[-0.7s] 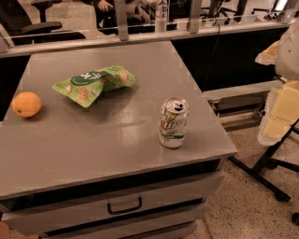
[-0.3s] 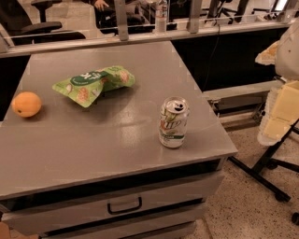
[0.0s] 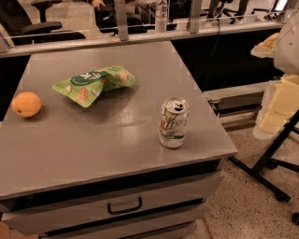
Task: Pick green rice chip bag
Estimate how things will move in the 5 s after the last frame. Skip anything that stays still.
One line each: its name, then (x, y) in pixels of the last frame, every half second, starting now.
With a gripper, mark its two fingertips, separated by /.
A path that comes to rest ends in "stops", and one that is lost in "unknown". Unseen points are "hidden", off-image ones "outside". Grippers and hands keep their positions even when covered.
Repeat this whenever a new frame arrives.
robot gripper: (260, 136)/(252, 52) (238, 111)/(249, 15) (228, 97)/(247, 1) (219, 92)/(241, 0) (200, 90)/(223, 0) (165, 90)/(188, 4) (130, 89)/(152, 8) (112, 97)/(124, 18) (100, 105)/(105, 30) (90, 107)/(91, 43) (83, 96)/(83, 56)

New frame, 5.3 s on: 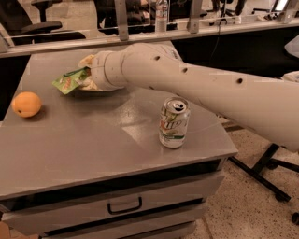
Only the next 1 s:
green rice chip bag: (91, 78) (96, 70) (100, 61)
robot gripper: (79, 87)/(80, 64) (86, 72)/(87, 54) (93, 58)/(95, 43)

